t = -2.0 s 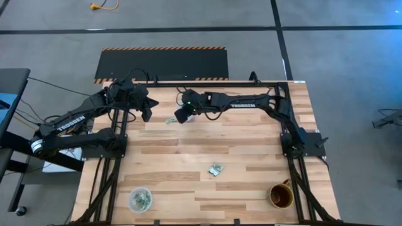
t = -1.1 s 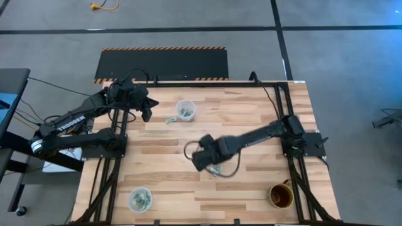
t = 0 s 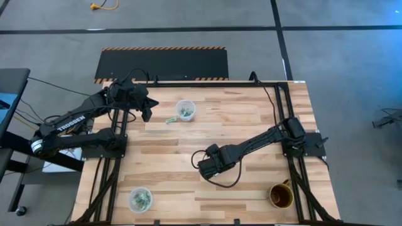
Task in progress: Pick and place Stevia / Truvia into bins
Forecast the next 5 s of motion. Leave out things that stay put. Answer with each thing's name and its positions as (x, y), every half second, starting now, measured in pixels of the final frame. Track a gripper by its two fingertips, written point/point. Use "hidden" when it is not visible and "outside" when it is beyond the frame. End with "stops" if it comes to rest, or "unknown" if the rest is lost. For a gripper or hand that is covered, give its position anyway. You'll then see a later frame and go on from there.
robot's right gripper: (214, 167)/(219, 164) (216, 169)/(220, 166) (216, 167)/(218, 165) (215, 160)/(215, 160) (190, 113)/(190, 113) (184, 105)/(184, 105) (182, 108)/(184, 106) (194, 137)/(197, 134) (208, 170)/(212, 168) (211, 176)/(216, 173) (213, 174)/(219, 172)

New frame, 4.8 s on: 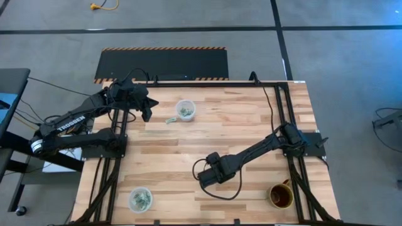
robot's left gripper: (158, 103)/(158, 103) (158, 103)/(158, 103) (158, 103)/(158, 103) (158, 103)/(158, 103) (158, 103)/(158, 103) (158, 103)/(158, 103) (159, 101)/(159, 101) (157, 105)/(157, 105) (156, 117)/(156, 117) (163, 120)/(165, 127) (167, 120)/(169, 128)
robot's right gripper: (212, 175)/(219, 172) (214, 175)/(219, 173) (215, 172)/(218, 170) (209, 161)/(209, 161) (190, 117)/(190, 117) (185, 109)/(185, 109) (185, 107)/(187, 105) (194, 105)/(195, 102) (220, 115)/(222, 113) (231, 121)/(232, 119) (232, 121)/(233, 119)

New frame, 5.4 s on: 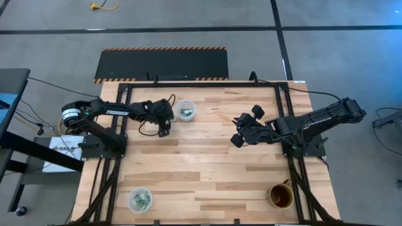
green sweetener packet: (171, 121) (171, 121) (171, 120) (171, 119) (177, 113) (183, 107) (186, 106) (185, 108) stops
robot's left gripper: (169, 118)/(170, 126) (168, 117)/(170, 124) (168, 117)/(170, 122) (170, 121)/(170, 121) (171, 108)/(171, 108) (180, 107)/(180, 107) (184, 106)/(184, 106) (183, 107)/(183, 107) (184, 108)/(185, 110) (184, 102)/(185, 108) (154, 95)/(155, 100)
robot's right gripper: (232, 121)/(233, 119) (233, 121)/(234, 119) (233, 121)/(234, 119) (243, 119)/(243, 119) (255, 126)/(255, 126) (237, 134)/(237, 134) (257, 102)/(257, 102) (258, 108)/(258, 108) (260, 108)/(260, 108) (258, 110)/(258, 110) (265, 114)/(265, 114)

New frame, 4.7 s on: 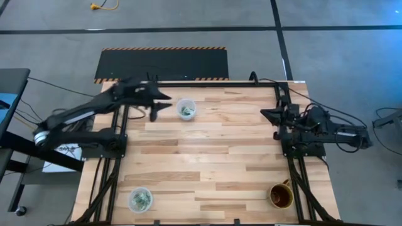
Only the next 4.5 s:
robot's left gripper: (174, 99)/(175, 105) (144, 96)/(145, 101) (123, 100)/(125, 106) (133, 98)/(134, 103) (144, 100)/(145, 104) (153, 109)/(154, 112) stops
robot's right gripper: (260, 111)/(260, 111) (262, 115)/(262, 115) (260, 118)/(260, 118) (258, 119)/(258, 119) (253, 120)/(253, 120) stops

